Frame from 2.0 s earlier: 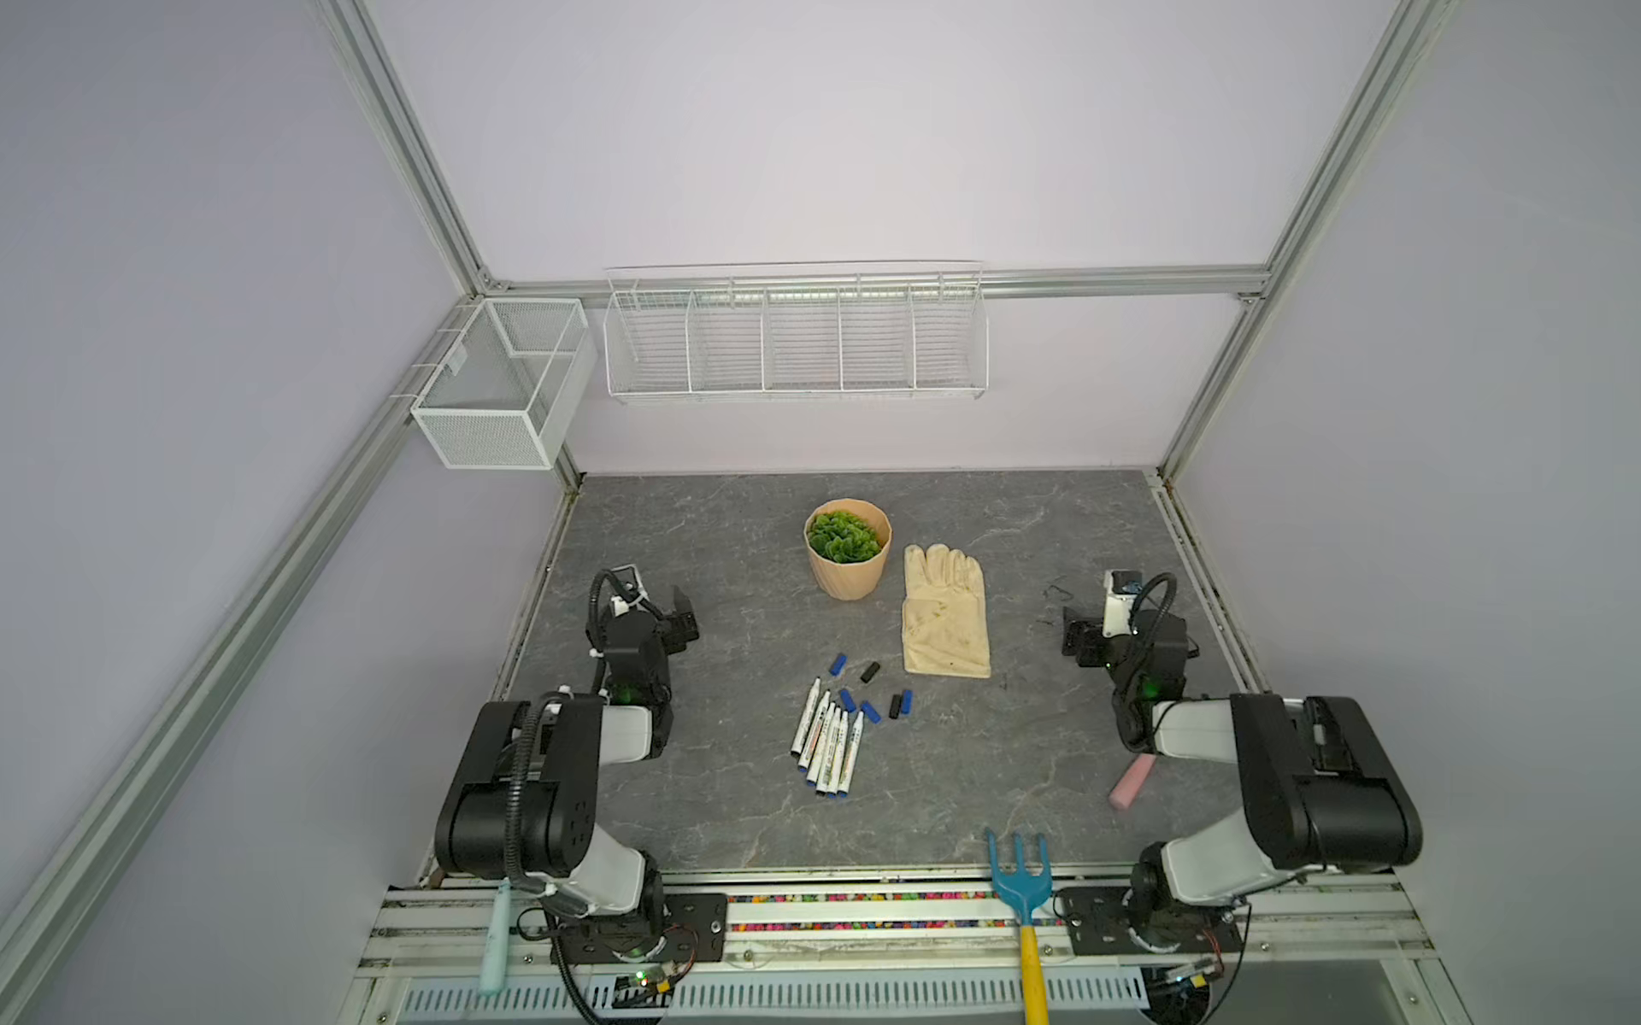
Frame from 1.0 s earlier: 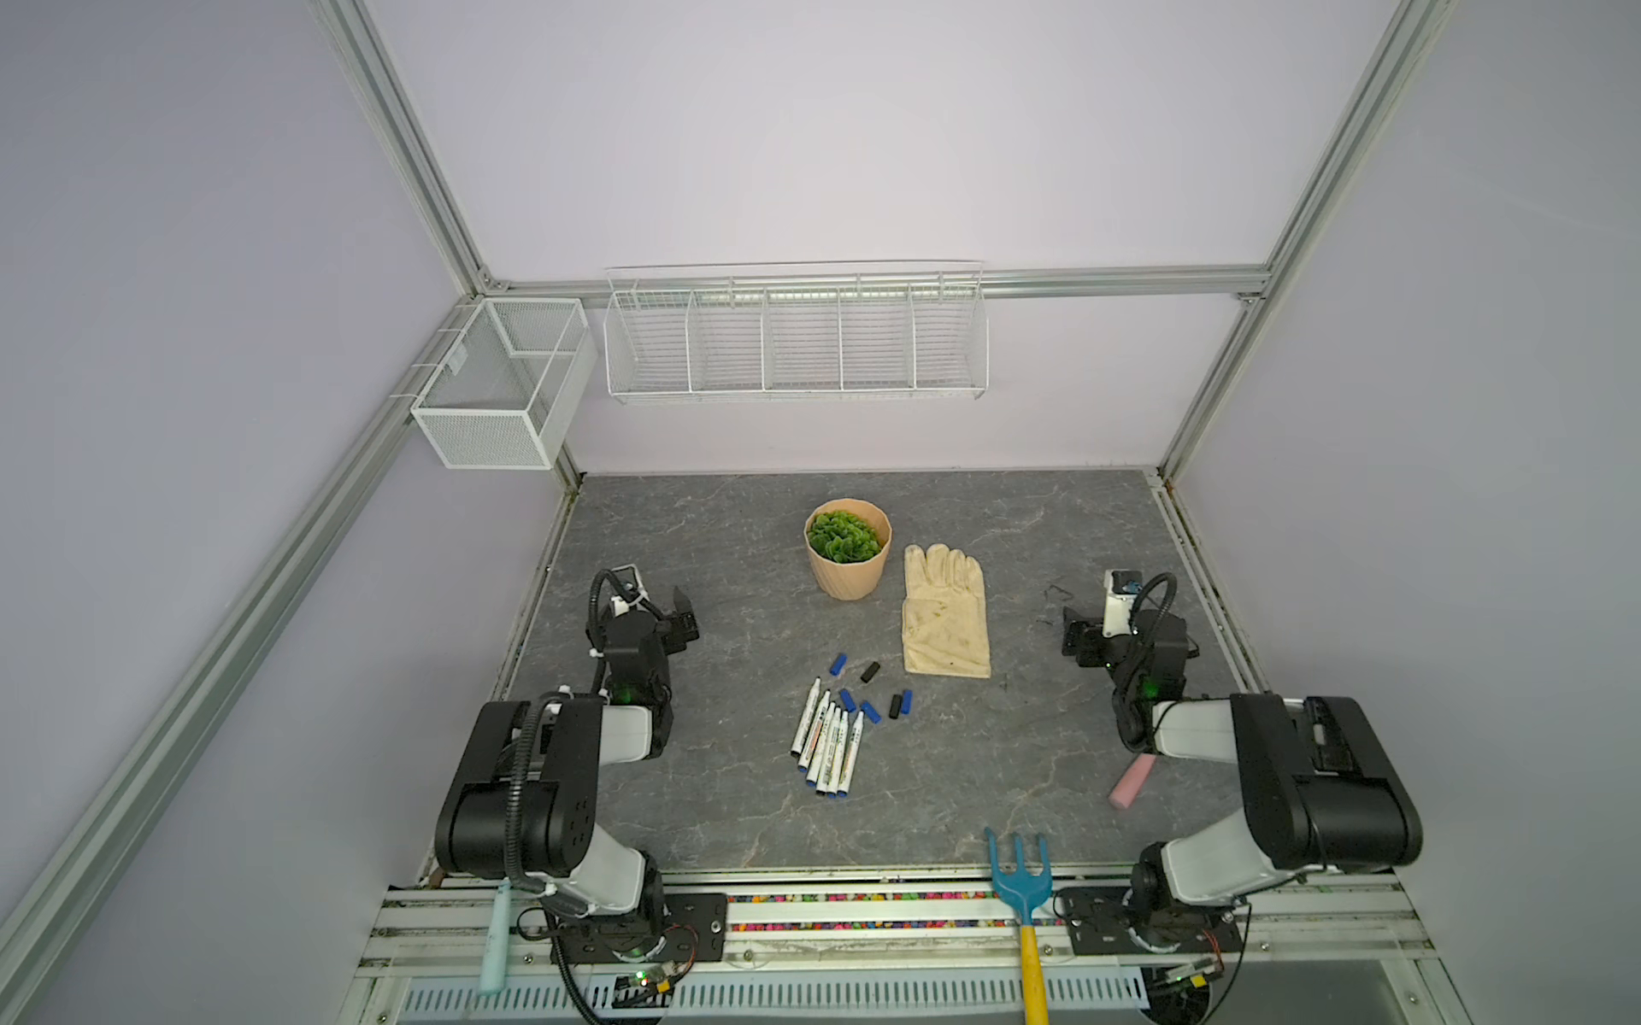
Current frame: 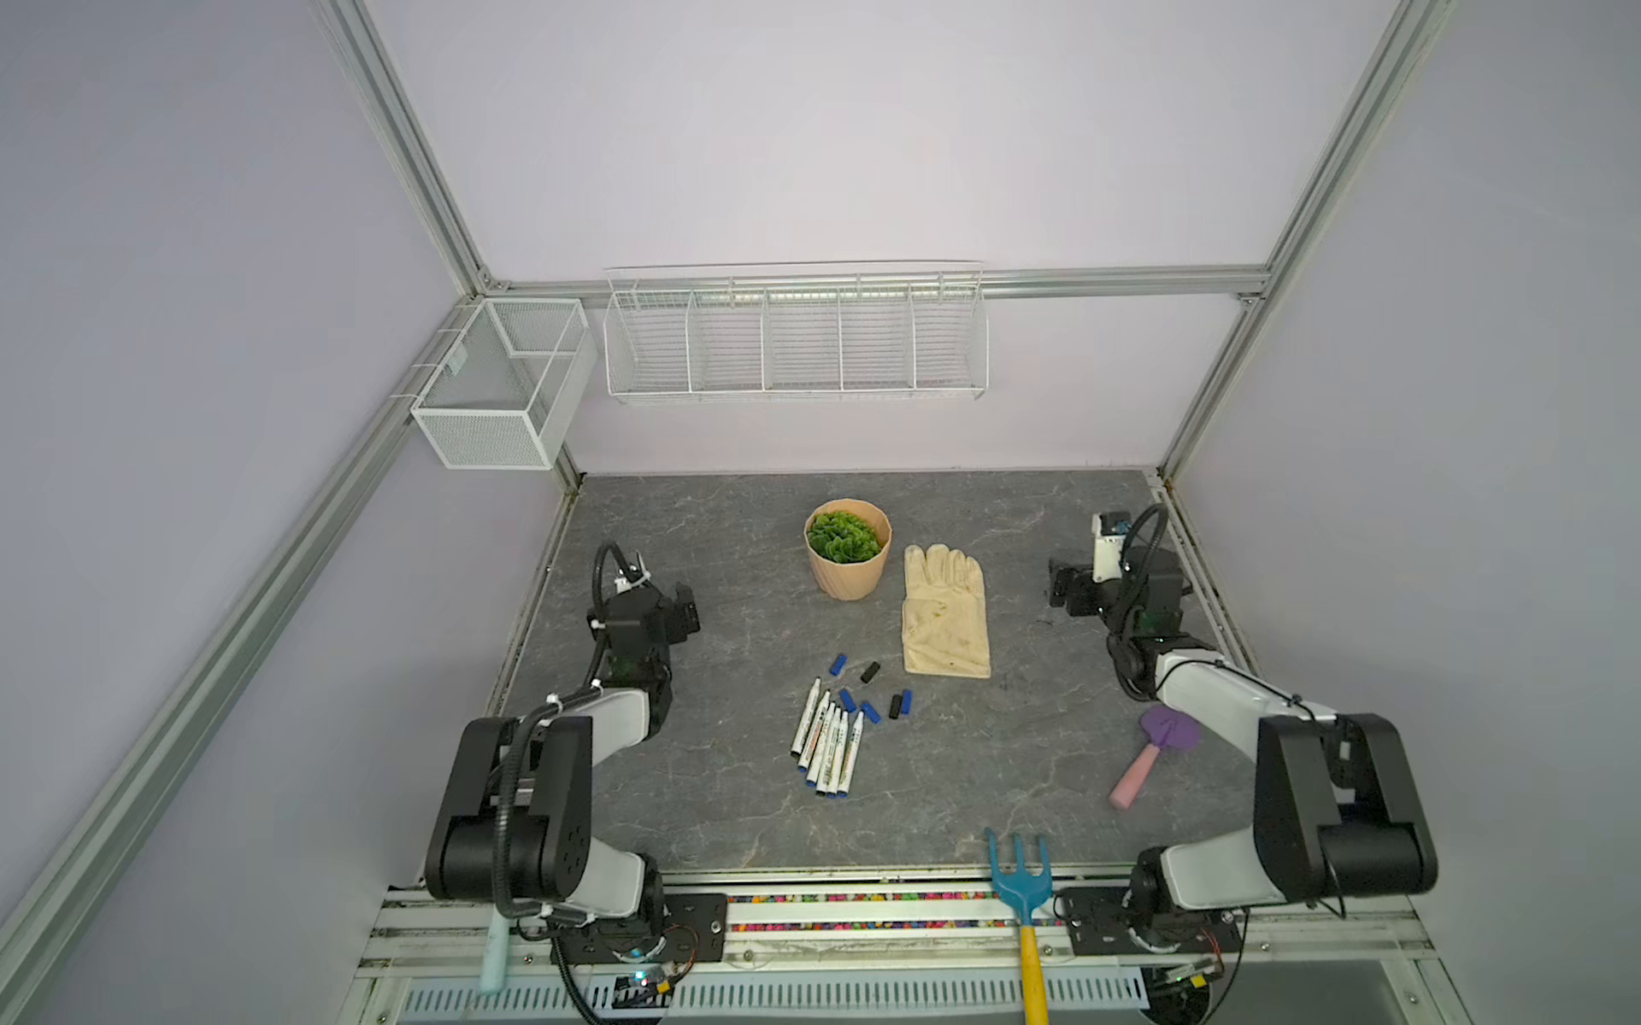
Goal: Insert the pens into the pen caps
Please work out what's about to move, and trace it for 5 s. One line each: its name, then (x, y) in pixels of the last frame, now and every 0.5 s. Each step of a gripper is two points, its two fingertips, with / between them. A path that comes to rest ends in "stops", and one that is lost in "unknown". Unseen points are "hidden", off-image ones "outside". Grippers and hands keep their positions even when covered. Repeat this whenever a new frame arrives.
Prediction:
white marker pen: (805, 715) (805, 715) (805, 715) (805, 715) (805, 715) hidden hidden (855, 676) (871, 685) stops
left gripper: (639, 584)/(687, 587) (694, 611)/(734, 622) (767, 700)/(795, 725) (788, 705)/(816, 717) (791, 718)/(816, 725) (797, 720)/(810, 725) (807, 713)/(820, 717) (847, 694)/(862, 697) (863, 694)/(879, 697) stops
right gripper: (1051, 561)/(1097, 564) (984, 579)/(1020, 595) (920, 628)/(938, 666) (912, 639)/(930, 677) (910, 641)/(928, 679) (911, 640)/(929, 678) (902, 641)/(923, 678) (859, 659)/(890, 690) (861, 648)/(894, 679) stops

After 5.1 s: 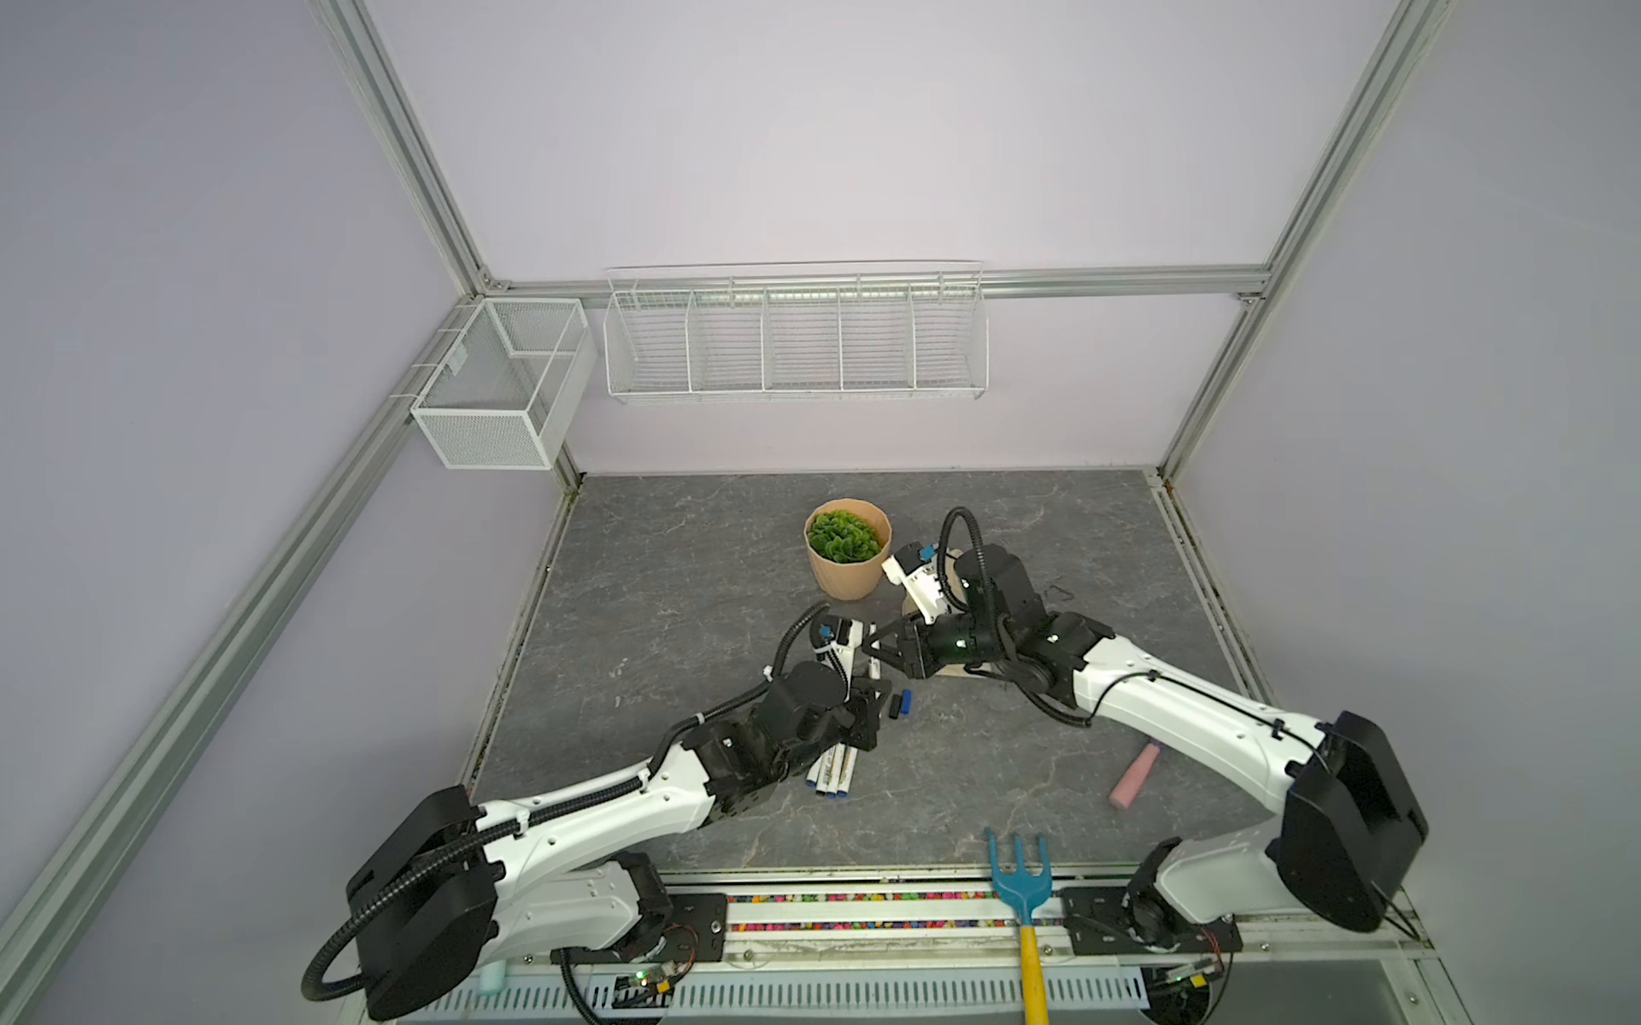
white marker pen: (874, 679) (841, 664) (798, 676) (776, 684) (772, 689) (780, 691) (811, 692) (856, 689) (893, 676) stops
black pen cap: (869, 671) (869, 671) (869, 671) (866, 671) hidden hidden hidden hidden (908, 615) stops
left gripper: (869, 687)/(887, 689) (836, 682)/(854, 682) (797, 690)/(814, 690) (774, 697)/(792, 696) (769, 702)/(787, 700) (778, 706)/(796, 705) (806, 711)/(824, 712) (848, 708)/(866, 712) (885, 692)/(903, 699) stops
right gripper: (862, 643)/(892, 666) (872, 643)/(892, 666) (864, 662)/(885, 673) (856, 673)/(875, 679) (854, 670)/(869, 676) (854, 668)/(867, 675) (873, 650)/(885, 660) (898, 624)/(906, 637) (904, 610)/(907, 623) stops

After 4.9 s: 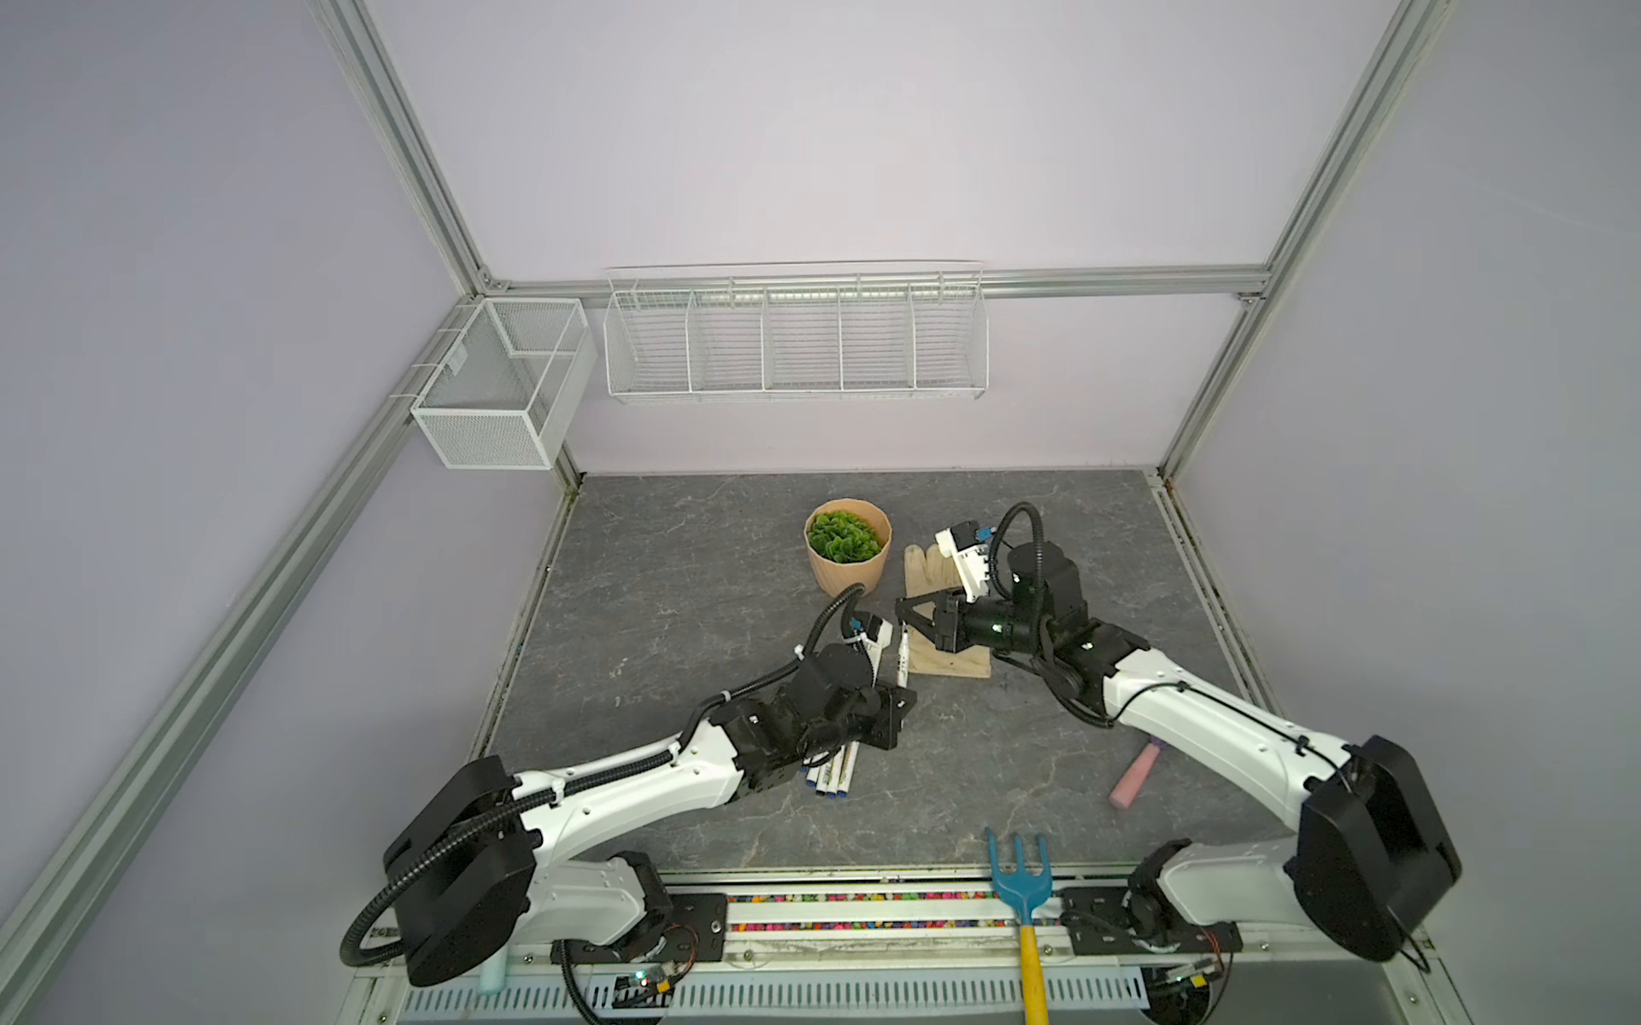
white marker pen: (900, 674) (900, 674) (900, 674) (903, 680) (905, 682) (908, 684) (888, 686) (909, 676) (926, 663) (972, 659) (998, 655)
black pen cap: (900, 610) (903, 610) (900, 615) (904, 627) (909, 633) (913, 638) (896, 645) (914, 637) (931, 623) hidden hidden
left gripper: (892, 689)/(910, 697) (892, 689)/(910, 697) (892, 689)/(910, 697) (895, 690)/(913, 698) (898, 692)/(916, 700) (900, 694)/(918, 702) (881, 701)/(899, 709) (901, 689)/(919, 697) (915, 678)/(937, 690) (888, 669)/(913, 685) (840, 676)/(869, 690)
right gripper: (897, 602)/(900, 615) (900, 602)/(903, 615) (897, 607)/(900, 620) (901, 619)/(904, 632) (906, 623)/(909, 638) (910, 628)/(913, 643) (893, 638)/(896, 650) (911, 631)/(913, 644) (918, 642)/(920, 654) (964, 640)/(972, 648) (990, 632)/(1007, 640)

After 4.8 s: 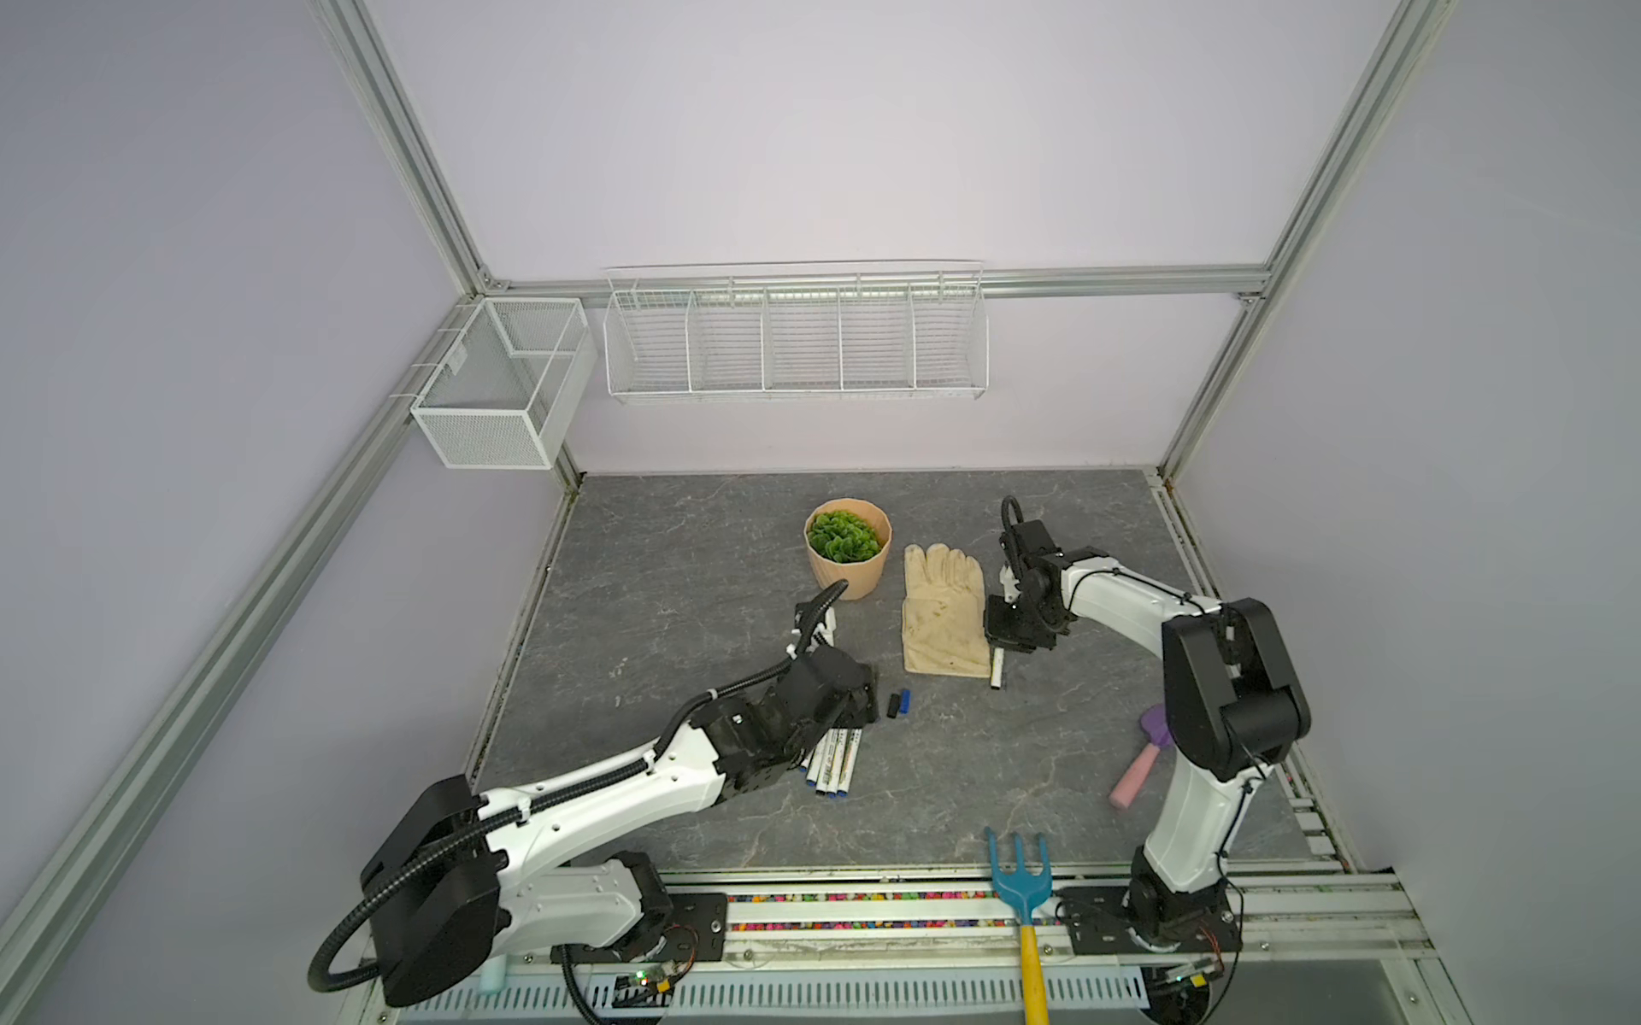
white marker pen: (831, 751) (831, 751) (831, 751) (831, 751) (831, 751) (832, 751) (834, 751) (839, 746) (861, 696) (870, 678) (870, 675)
left gripper: (849, 666)/(877, 682) (827, 690)/(857, 704) (821, 726)/(852, 735) (822, 751)/(851, 758) (822, 756)/(846, 762) (825, 755)/(843, 760) (829, 752)/(842, 757) (834, 746)/(847, 751) (854, 702)/(871, 705) (862, 682)/(880, 685) (863, 679)/(880, 682)
right gripper: (990, 633)/(1005, 638) (992, 631)/(1009, 642) (986, 637)/(1003, 654) (980, 641)/(996, 661) (978, 641)/(994, 661) (977, 641)/(992, 661) (978, 641)/(993, 661) (976, 638)/(992, 659) (933, 631)/(949, 652) (884, 639)/(901, 658) (864, 649)/(883, 667)

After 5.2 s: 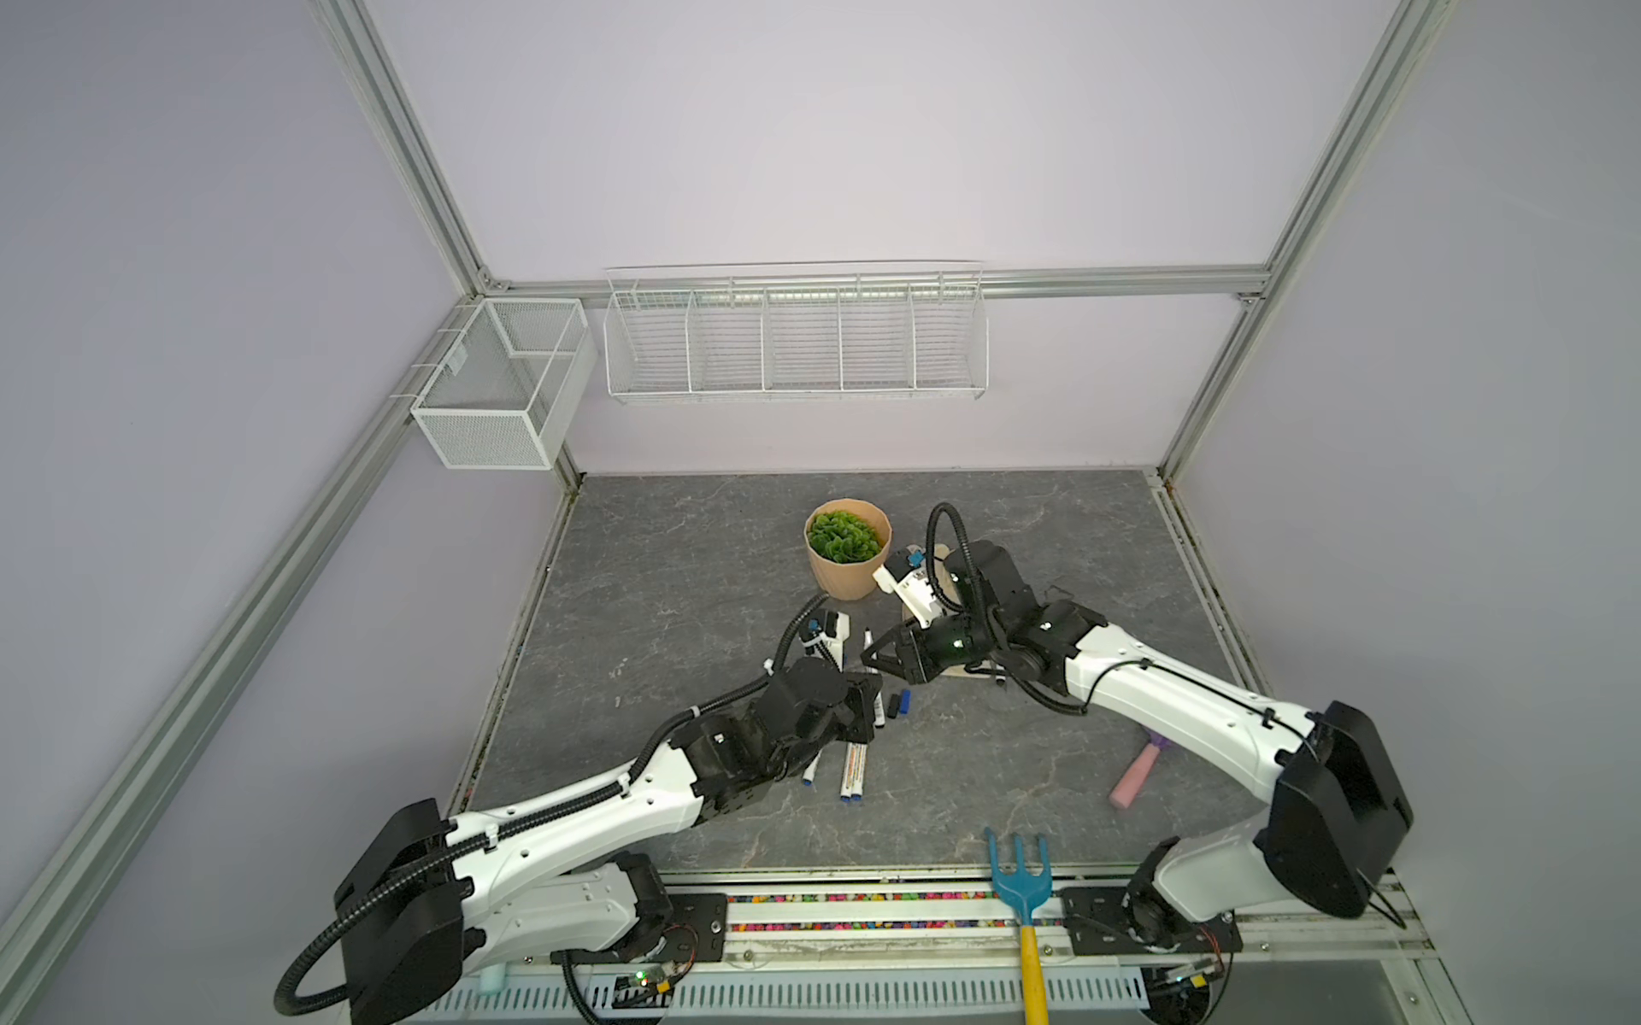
white marker pen: (869, 674) (874, 682) (879, 664) (823, 666) (792, 689) (792, 692) (792, 692) (792, 692) (804, 691) (865, 687) (916, 689)
black pen cap: (895, 707) (895, 707) (895, 707) (895, 707) hidden hidden (890, 707) (890, 707) hidden (923, 623) (923, 624)
left gripper: (862, 679)/(879, 682) (869, 687)/(887, 689) (872, 679)/(890, 682) (820, 684)/(838, 684) (792, 702)/(810, 702) (792, 705)/(810, 705) (792, 705)/(810, 705) (792, 705)/(810, 705) (803, 705)/(821, 705) (859, 705)/(877, 709) (906, 708)/(924, 716)
right gripper: (862, 653)/(882, 671) (867, 643)/(885, 661) (869, 638)/(887, 656) (885, 661)/(903, 679) (882, 705)/(900, 721) (879, 712)/(898, 727) (879, 704)/(900, 713) (883, 702)/(900, 712) (893, 685)/(905, 694) (918, 617)/(923, 630) (918, 616)/(923, 629)

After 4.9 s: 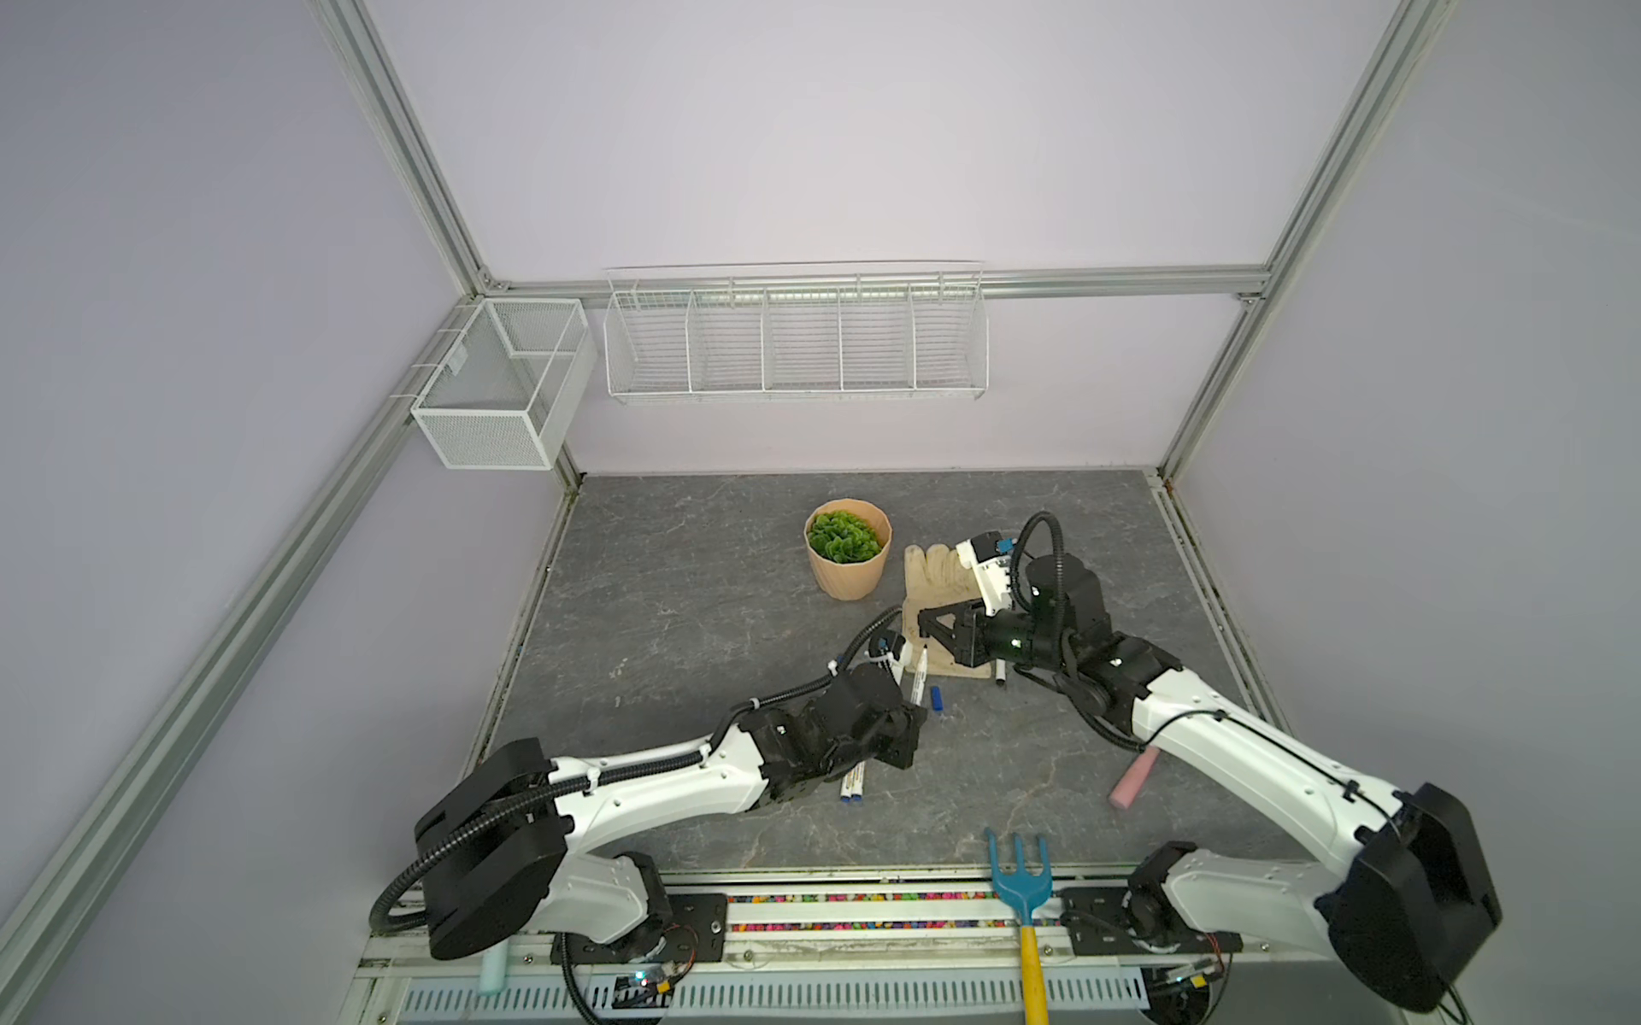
black pen cap: (923, 623) (923, 628) (923, 635) (923, 634) (923, 634) (925, 642) (931, 654) (938, 663) (940, 671) (937, 677) (934, 683)
right gripper: (918, 615)/(923, 628) (918, 620)/(923, 633) (918, 628)/(923, 641) (918, 627)/(923, 640) (918, 625)/(923, 638) (921, 631)/(925, 644) (930, 645)/(931, 658) (938, 655)/(938, 668) (940, 663)/(940, 676) (937, 670)/(937, 683) (934, 677)/(934, 690)

